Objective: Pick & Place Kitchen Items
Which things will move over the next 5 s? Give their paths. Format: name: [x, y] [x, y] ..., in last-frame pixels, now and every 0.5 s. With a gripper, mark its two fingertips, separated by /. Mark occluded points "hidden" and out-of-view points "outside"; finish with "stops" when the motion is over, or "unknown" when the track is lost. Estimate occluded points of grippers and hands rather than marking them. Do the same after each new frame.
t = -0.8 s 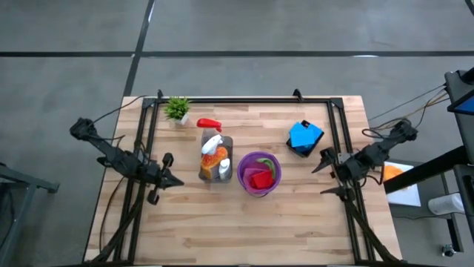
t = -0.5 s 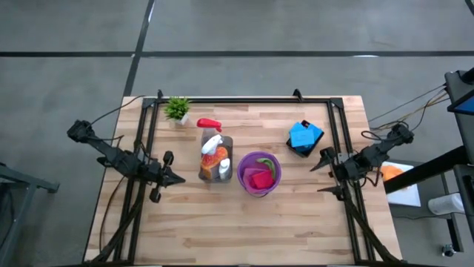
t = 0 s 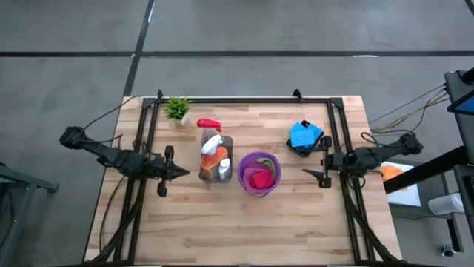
robot's left gripper: [189, 174]/[189, 174] [191, 165]/[191, 165] [186, 165]/[186, 165] stops

